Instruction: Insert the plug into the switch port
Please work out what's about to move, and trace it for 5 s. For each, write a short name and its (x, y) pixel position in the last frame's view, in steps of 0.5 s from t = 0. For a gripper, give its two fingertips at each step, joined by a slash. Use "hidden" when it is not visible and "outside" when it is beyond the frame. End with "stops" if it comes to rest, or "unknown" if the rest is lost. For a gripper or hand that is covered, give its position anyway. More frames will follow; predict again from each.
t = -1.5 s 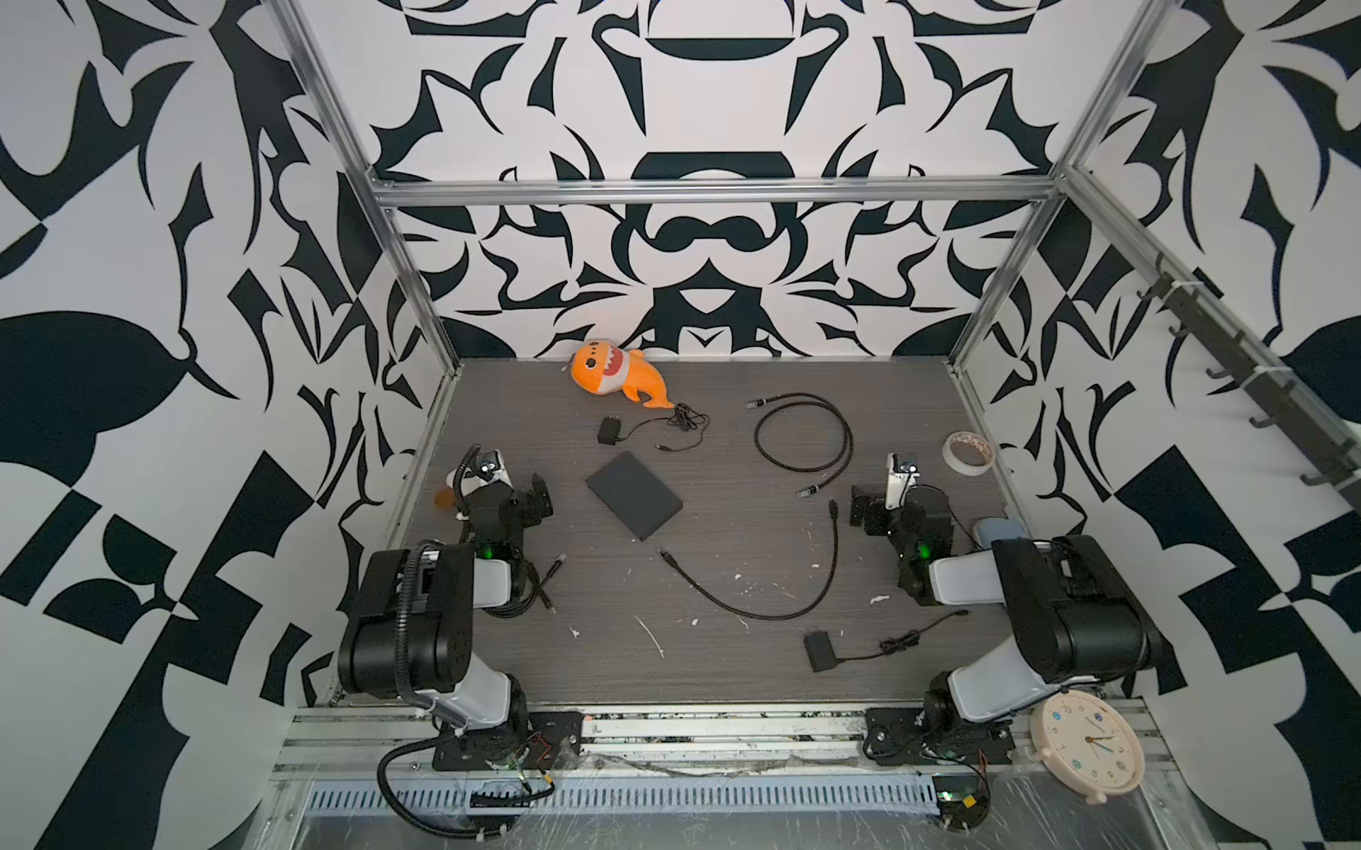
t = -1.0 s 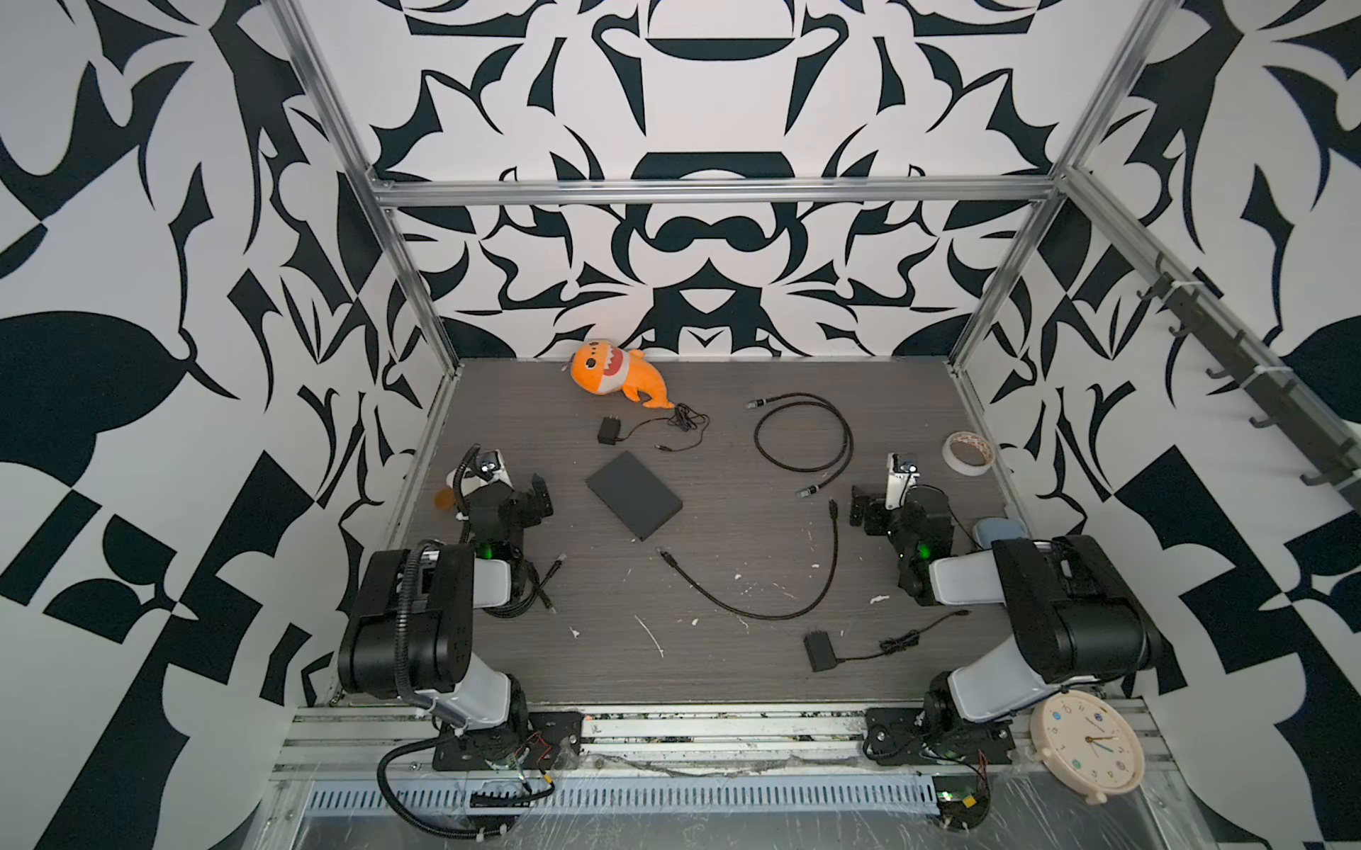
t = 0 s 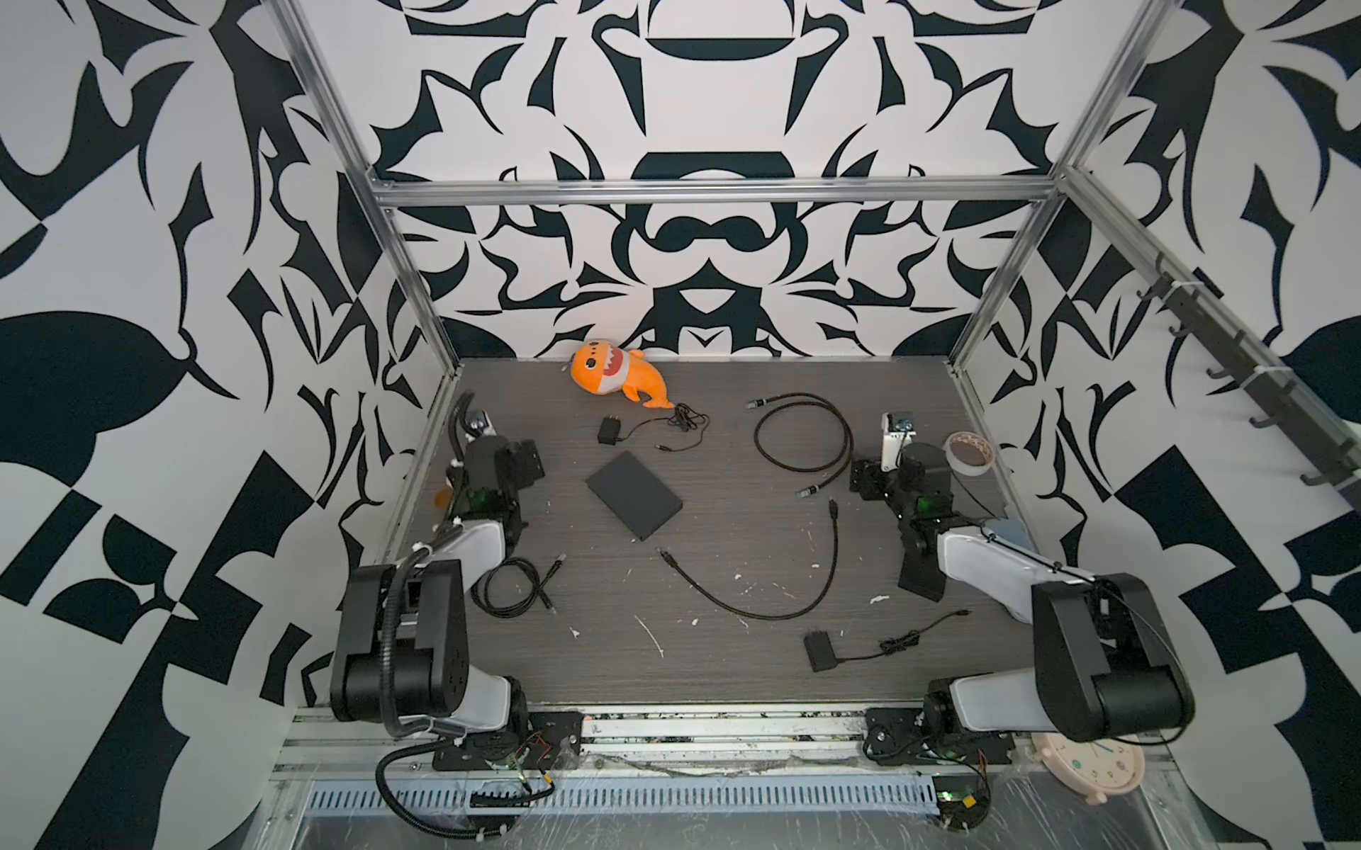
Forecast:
black power adapter with thin cord and plug: (651, 427) (651, 427) (651, 427) (651, 427) (649, 429) (650, 435) (659, 452) (667, 460) (675, 466) (681, 471) (687, 476)
robot's left gripper: (467, 462)/(521, 445) (516, 455)/(566, 434) (543, 491)/(586, 466) (545, 490)/(588, 464) (551, 491)/(593, 464) (581, 511)/(619, 488) (611, 500)/(647, 485) (620, 490)/(656, 483) (614, 474)/(652, 465) (673, 485)/(691, 473) (690, 496)/(702, 486)
robot's right gripper: (852, 456)/(896, 454) (721, 437)/(746, 425) (662, 453)/(682, 440) (658, 451)/(675, 439) (659, 456)/(665, 451) (672, 474)/(673, 473) (685, 519)/(685, 518) (695, 511)/(696, 510) (702, 510)/(702, 510) (706, 502)/(706, 502) (703, 499)/(703, 499)

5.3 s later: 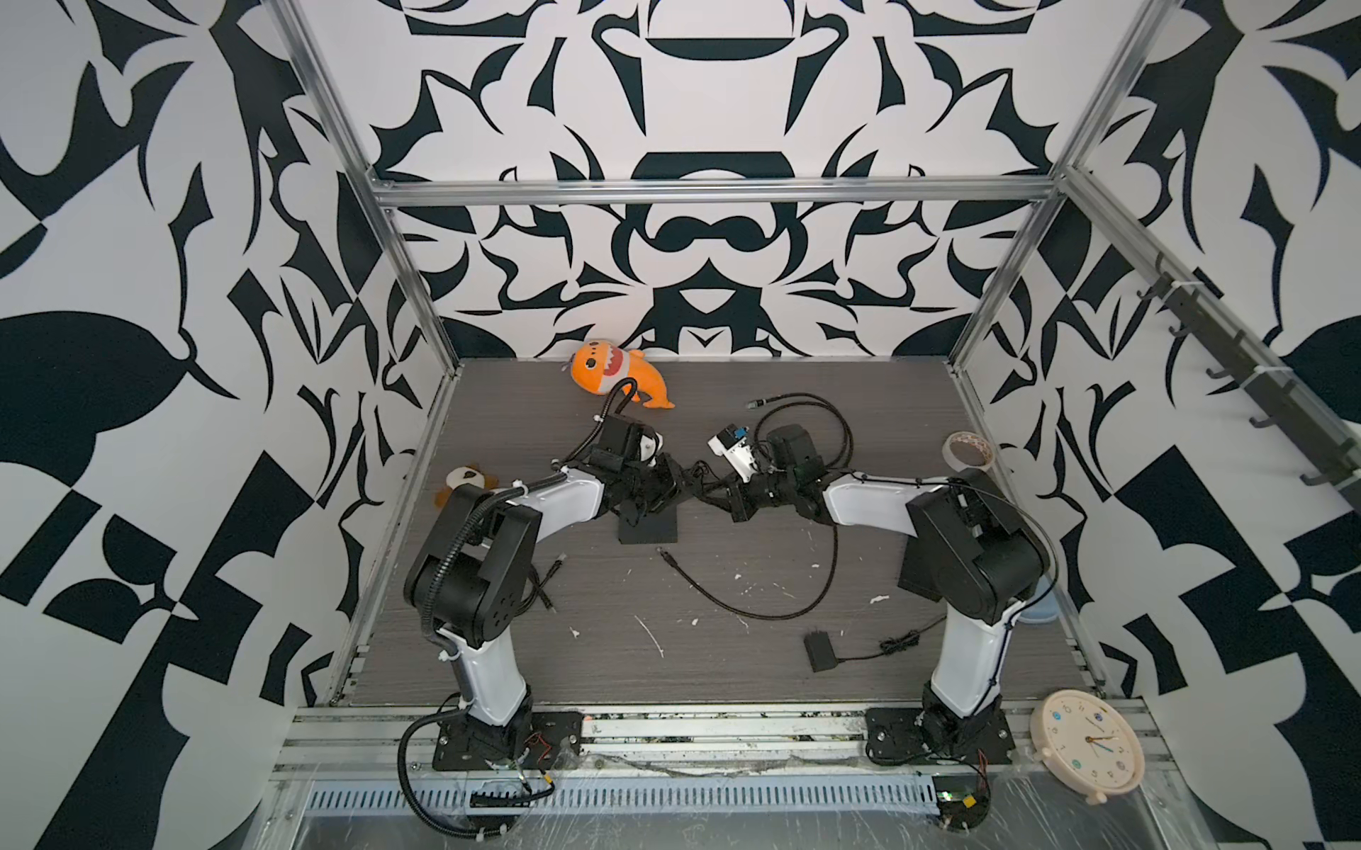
black power adapter with thin cord and plug: (689, 478) (688, 478) (686, 479) (685, 480) (685, 480) (685, 480) (683, 479) (672, 467) (663, 458) stops
robot's left gripper: (692, 493)/(700, 486) (695, 493)/(697, 491) (691, 503)/(693, 501) (693, 501)/(696, 499) (696, 500)/(699, 498) (696, 500)/(699, 498) (690, 502)/(702, 494) (617, 474)/(643, 463) (612, 487)/(638, 478) (620, 483)/(646, 478) (625, 478)/(649, 478)
robot's right gripper: (701, 497)/(701, 497) (703, 500)/(705, 498) (714, 507)/(722, 498) (701, 515)/(707, 505) (697, 511)/(700, 505) (696, 508)/(699, 505) (698, 505)/(698, 505) (701, 491)/(701, 491) (682, 508)/(682, 508) (668, 515)/(668, 515) (716, 481)/(717, 480)

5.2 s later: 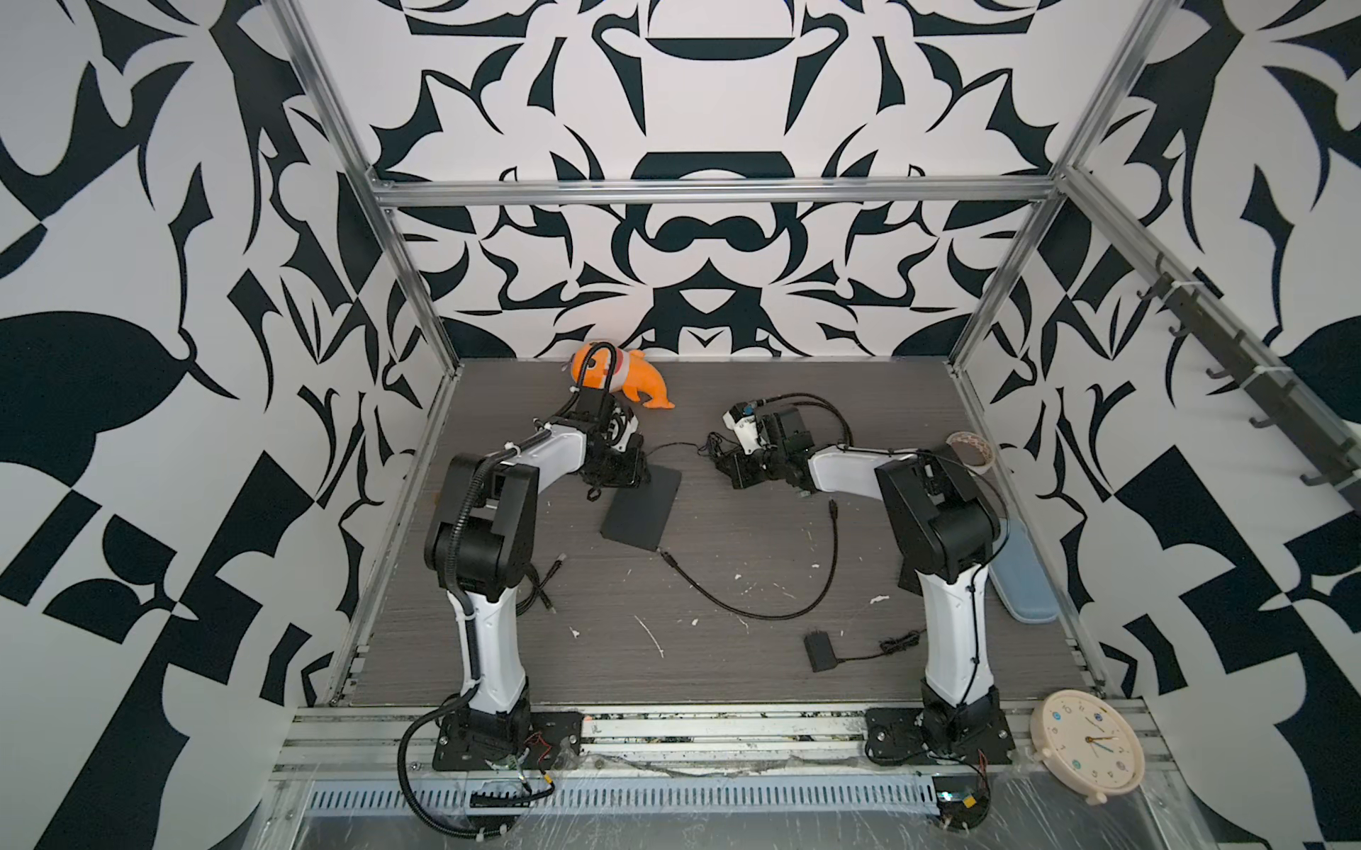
black power adapter with thin cord and plug: (670, 446) (669, 453) (666, 453) (668, 457) (672, 459) (672, 459) (672, 459) (672, 460) (672, 461) (680, 469) (690, 479)
robot's left gripper: (626, 480)/(650, 480) (627, 467)/(651, 470) (626, 467)/(650, 471) (647, 471)/(668, 475) (644, 472)/(666, 476) (643, 474)/(666, 477) (645, 475)/(668, 477) (645, 476)/(667, 477) (646, 476)/(668, 477) (645, 469)/(666, 467) (690, 504)/(704, 498)
robot's right gripper: (719, 469)/(720, 468) (702, 502)/(704, 501) (688, 506)/(689, 504) (691, 517)/(692, 516) (708, 519)/(708, 518) (702, 522)/(702, 521) (702, 522)/(703, 521) (706, 525)/(708, 523) (702, 520)/(704, 518) (720, 529)/(721, 528) (721, 524)/(722, 523)

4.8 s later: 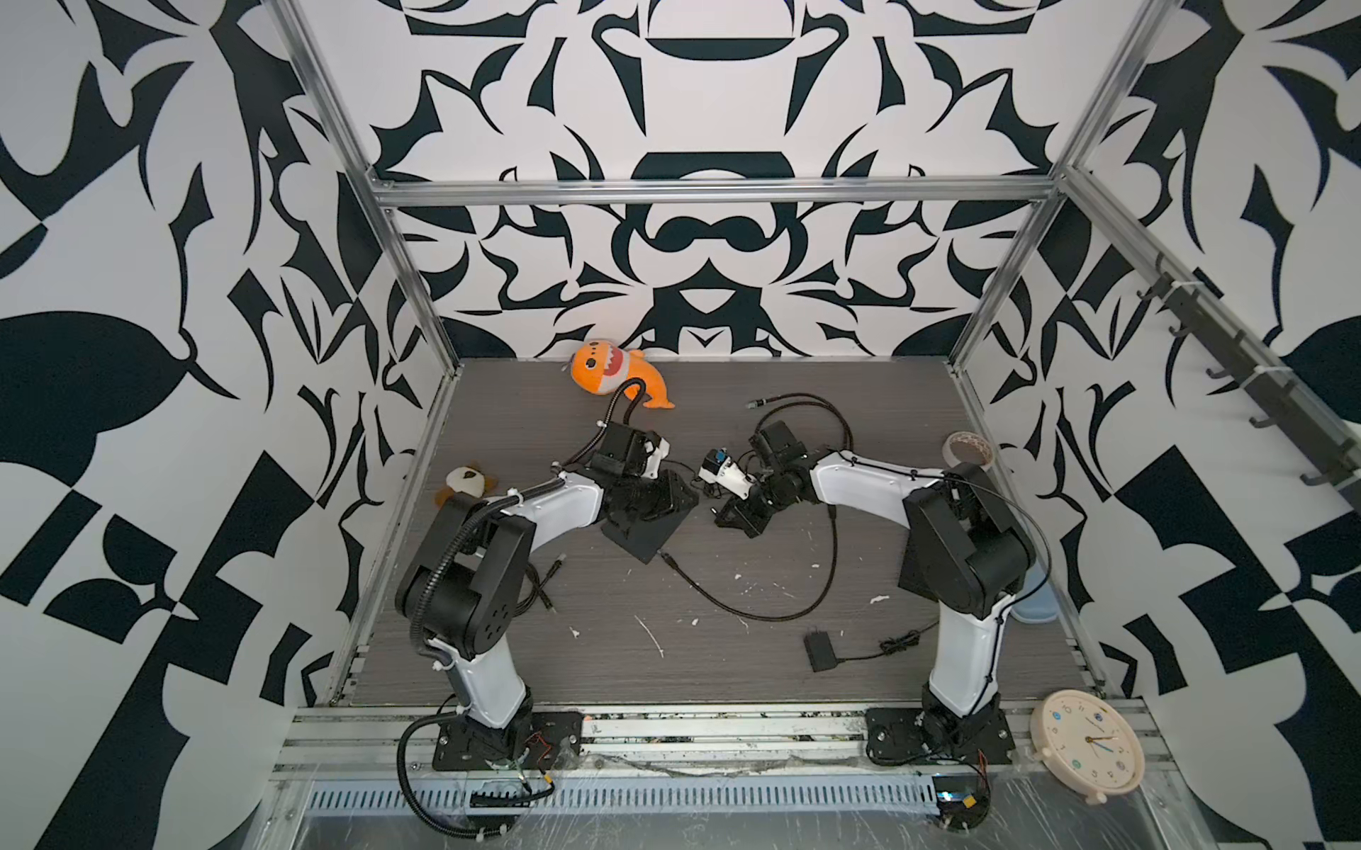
robot's left gripper: (680, 506)/(696, 501) (701, 510)/(714, 504) (707, 511)/(715, 507) (712, 508)/(715, 506) (711, 510)/(714, 508) (710, 511)/(713, 509) (710, 511)/(713, 509) (709, 511)/(714, 508) (637, 461)/(657, 451) (627, 480)/(648, 475) (635, 483)/(656, 481)

